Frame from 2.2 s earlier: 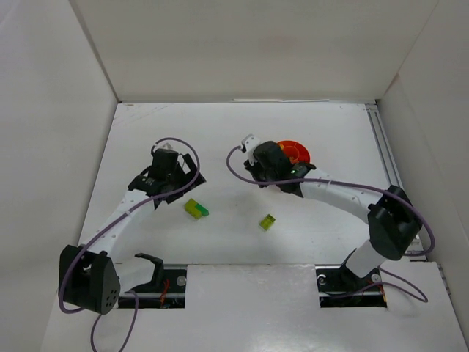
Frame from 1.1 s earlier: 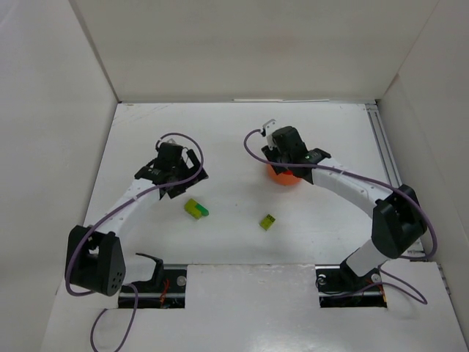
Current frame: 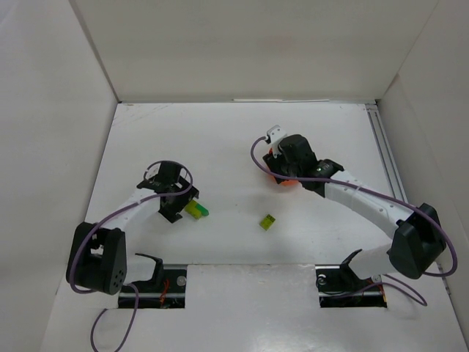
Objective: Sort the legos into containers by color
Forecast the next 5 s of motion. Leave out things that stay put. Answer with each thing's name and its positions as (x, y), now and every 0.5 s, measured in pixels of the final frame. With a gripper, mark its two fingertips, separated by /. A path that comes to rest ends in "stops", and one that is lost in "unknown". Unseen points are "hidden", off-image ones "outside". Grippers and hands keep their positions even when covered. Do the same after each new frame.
dark green lego brick: (202, 210) (204, 210) (206, 210) (208, 209) (212, 203) (217, 186) (220, 171) (219, 169) (219, 168) (220, 167) (234, 159)
long lime lego brick: (193, 210) (194, 210) (196, 210) (198, 210) (203, 203) (208, 184) (212, 167) (211, 166) (210, 166) (210, 167) (208, 172)
small lime lego brick: (193, 203) (194, 204) (196, 205) (198, 204) (203, 196) (209, 175) (215, 158) (214, 156) (212, 157) (211, 158) (208, 163)
robot's left gripper: (181, 215)/(196, 198) (185, 212)/(193, 202) (188, 212)/(200, 198) (191, 213)/(201, 199) (197, 206)/(204, 197) (205, 161)/(213, 157) (206, 159)/(214, 157) (207, 158)/(215, 157) (207, 161)/(214, 160) (205, 160)/(212, 159) (199, 171)/(208, 169)
robot's right gripper: (273, 170)/(284, 163) (273, 171)/(285, 163) (276, 174)/(288, 166) (277, 176)/(289, 168) (279, 178)/(290, 169) (252, 189)/(261, 174) (226, 178)/(233, 160) (216, 173)/(222, 161) (213, 176)/(218, 164) (215, 174)/(218, 167) (232, 156)/(236, 149)

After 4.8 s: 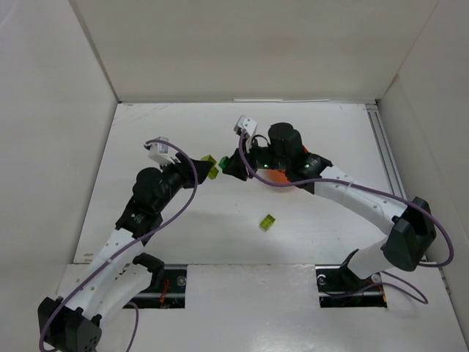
dark green lego brick: (225, 164) (256, 150) hidden hidden hidden hidden hidden hidden hidden hidden hidden
long lime lego brick: (210, 169) (204, 178) (201, 176) (198, 176) (199, 177) (209, 177) (218, 175) (218, 173) (217, 173) (215, 170) (215, 168)
small lime lego brick: (210, 160) (204, 170) (201, 167) (198, 167) (199, 168) (211, 168) (221, 166) (221, 164) (220, 163) (218, 161) (218, 158)
robot's left gripper: (203, 163)/(210, 162) (195, 176)/(204, 173) (192, 169)/(201, 166) (189, 171)/(198, 167) (190, 172)/(199, 168) (203, 170)/(211, 167) (214, 168)/(221, 166) (214, 167)/(220, 165) (212, 166)/(219, 164) (210, 164)/(217, 162) (210, 161)/(216, 159)
robot's right gripper: (223, 169)/(226, 162) (251, 148)/(257, 142) (273, 159)/(280, 156) (273, 160)/(283, 157) (268, 161)/(280, 156) (249, 172)/(259, 159) (226, 178)/(231, 164) (217, 174)/(223, 160) (216, 173)/(222, 159) (216, 171)/(223, 157) (211, 170)/(216, 159)

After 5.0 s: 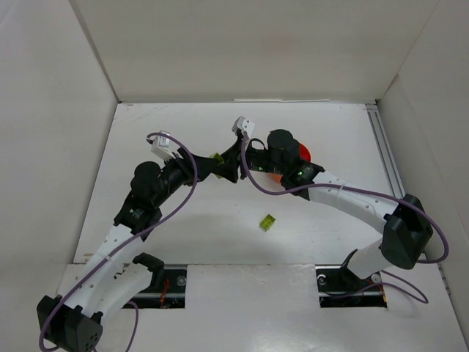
small lime lego brick: (218, 158) (218, 158) (218, 158) (218, 159) (220, 159) (224, 158) (219, 163) (217, 163) (217, 160) (224, 154) (247, 140)
robot's left gripper: (210, 161)/(216, 159) (210, 160)/(216, 158) (210, 161)/(216, 159) (210, 161)/(216, 159) (205, 163)/(219, 159) (206, 162)/(223, 170) (216, 165)/(230, 177) (221, 167)/(230, 177) (223, 169)/(228, 175) (223, 169)/(227, 173) (215, 169)/(219, 171)
robot's right gripper: (211, 170)/(216, 159) (211, 170)/(216, 159) (211, 169)/(216, 159) (212, 167)/(216, 160) (214, 169)/(217, 162) (223, 161)/(223, 157) (222, 166)/(220, 164) (218, 169)/(216, 166) (219, 164)/(217, 161) (220, 163)/(218, 159) (245, 143)/(245, 139)

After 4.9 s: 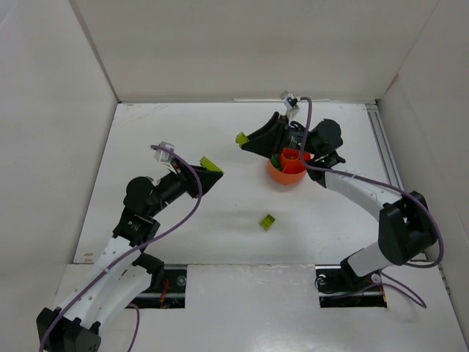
long lime lego brick: (211, 165) (210, 157) (210, 158) (210, 158) (212, 158) (214, 158) (222, 158) (236, 158) hidden hidden hidden
small lime lego brick: (242, 139) (274, 147) hidden hidden hidden hidden hidden (292, 172) (292, 172) (292, 172) hidden
robot's left gripper: (216, 168)/(220, 171) (211, 166)/(217, 164) (211, 169)/(217, 167) (212, 170)/(218, 168) (214, 169)/(220, 167) (215, 169)/(221, 168) (216, 170)/(222, 168) (238, 167)/(244, 168) (271, 152)/(277, 155) (289, 158)/(295, 162) (288, 158)/(294, 162)
robot's right gripper: (242, 144)/(242, 140) (271, 153)/(277, 150) (290, 174)/(297, 171) (291, 167)/(298, 164) (292, 168)/(299, 165) (292, 169)/(299, 166) (290, 168)/(301, 164) (301, 153)/(315, 149) (320, 154)/(333, 150) (338, 157)/(354, 155) (339, 159)/(355, 156)

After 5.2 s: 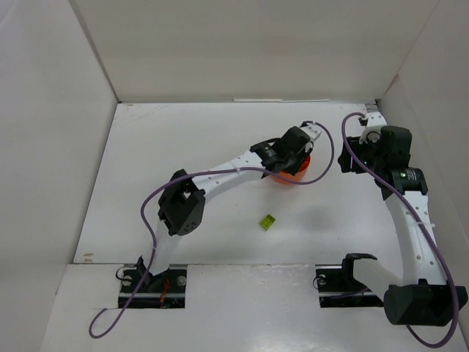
robot's left gripper: (289, 161)/(296, 165) (286, 159)/(293, 164) (284, 160)/(294, 167) (286, 161)/(293, 166) (288, 161)/(295, 165) (285, 161)/(294, 166) (283, 160)/(296, 167) (257, 149)/(284, 159) (207, 186)/(233, 184) (204, 203)/(227, 200) (204, 206)/(227, 204)
robot's right gripper: (339, 159)/(355, 156) (339, 159)/(356, 156) (339, 159)/(356, 156) (339, 159)/(356, 157) (339, 159)/(356, 156) (338, 160)/(355, 157) (337, 161)/(354, 159) (333, 162)/(351, 158) (276, 207)/(294, 199) (254, 223)/(274, 226) (257, 218)/(274, 225)

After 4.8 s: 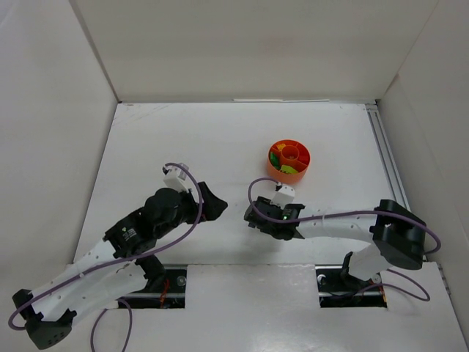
studded lime lego brick: hidden hidden hidden hidden (298, 153) (297, 154) (299, 159) (298, 162) stops
robot's left gripper: (203, 205)/(226, 203) (206, 206)/(229, 205) (207, 207)/(230, 206) (209, 200)/(233, 200) (215, 191)/(239, 191) (217, 190)/(242, 190) (218, 187)/(243, 187) (218, 188)/(243, 187) (219, 186)/(244, 186) (196, 175)/(222, 167) (165, 175)/(187, 160)
robot's right gripper: (255, 219)/(273, 225) (264, 216)/(277, 222) (269, 208)/(277, 210) (304, 166)/(313, 165) (293, 155)/(299, 149) (293, 154)/(299, 148) (292, 161)/(298, 155) (290, 163)/(299, 154) (288, 166)/(305, 150) (324, 148)/(351, 144) (335, 178)/(361, 182)

